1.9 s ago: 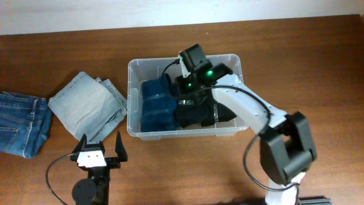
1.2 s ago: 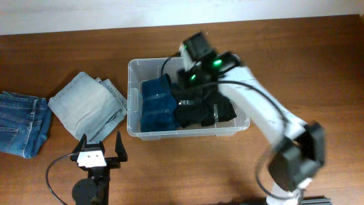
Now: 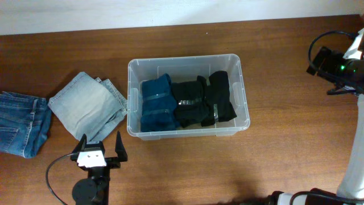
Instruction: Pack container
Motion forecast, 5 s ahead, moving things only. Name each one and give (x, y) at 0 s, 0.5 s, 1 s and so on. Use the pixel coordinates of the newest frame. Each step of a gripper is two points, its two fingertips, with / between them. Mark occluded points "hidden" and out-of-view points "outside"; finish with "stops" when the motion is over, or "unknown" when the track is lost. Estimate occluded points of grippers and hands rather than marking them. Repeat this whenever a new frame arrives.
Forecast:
robot's left gripper: (86, 134)/(118, 132) (83, 134)/(116, 131) (73, 124)/(110, 125) (81, 115)/(112, 119) (79, 106)/(107, 111) (80, 106)/(105, 117) (89, 111)/(111, 123) (96, 113)/(116, 126) (97, 112)/(116, 125) (97, 109)/(116, 122) (99, 111)/(110, 119)

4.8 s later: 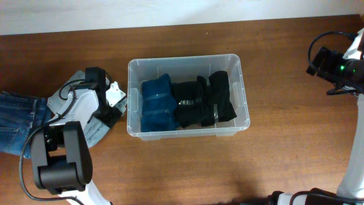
light blue folded jeans: (87, 107) (85, 107) (84, 107) (85, 106) (84, 106) (81, 105) (78, 99) (77, 97) (76, 94) (79, 83) (106, 54)
robot's left gripper: (98, 110)/(113, 121) (101, 112)/(107, 117) (102, 113)/(105, 115) (101, 111)/(105, 114) (100, 110)/(105, 113) (95, 104)/(100, 107) (87, 91)/(92, 93) (85, 91)/(91, 93) (85, 91)/(91, 93) (80, 74)/(86, 76) (103, 51)/(109, 55)

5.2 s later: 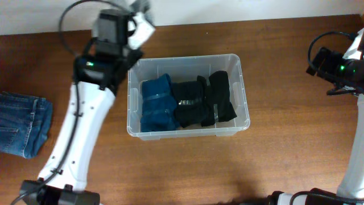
light blue folded jeans: (122, 39) (171, 49) (201, 61) (204, 72) (208, 78) (208, 83) (208, 91) (208, 92) stops
robot's left gripper: (126, 35)/(131, 40) (191, 55)/(194, 62) (196, 66)/(199, 72) (211, 81)/(213, 87) (211, 86)/(214, 91) (206, 93)/(213, 113) (212, 88)/(222, 116) (224, 98)/(224, 99) (227, 63)/(227, 63) (225, 74)/(225, 74) (225, 74)/(225, 74)

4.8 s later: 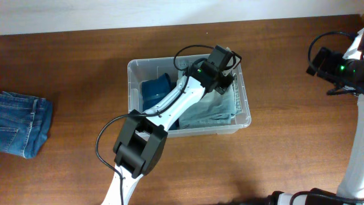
robot's left gripper: (224, 76)/(224, 76) (226, 74)/(226, 74) (223, 89)/(223, 89) (218, 76)/(218, 76) (89, 46)/(93, 46) outside outside/(3, 130) (3, 156)/(11, 130) (6, 156)/(12, 129) (9, 155)/(15, 130) (12, 142)/(13, 137)

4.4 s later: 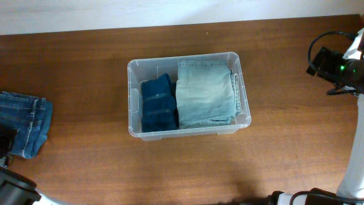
dark blue folded jeans: (22, 124) (22, 122) (22, 120) (22, 118) (63, 62) (126, 39) (182, 62) (179, 79) (173, 91) (168, 94) (165, 95)
robot's left gripper: (9, 155)/(15, 130) (12, 145)/(14, 135) (14, 139)/(14, 137) outside (28, 68)/(30, 66) (133, 34)/(135, 33) (175, 67)/(177, 67) (169, 78)/(171, 77) (155, 94)/(158, 94) (143, 100)/(150, 100) (133, 89)/(146, 90)

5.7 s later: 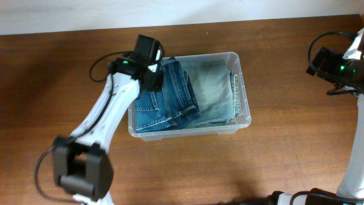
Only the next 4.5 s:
robot's left gripper: (150, 82)/(150, 82) (154, 77)/(154, 77) (178, 66)/(178, 66) (183, 73)/(183, 73) (176, 89)/(176, 89) (175, 105)/(175, 105) (141, 75)/(177, 85) (119, 104)/(157, 114) (96, 104)/(139, 115) (80, 125)/(120, 131)

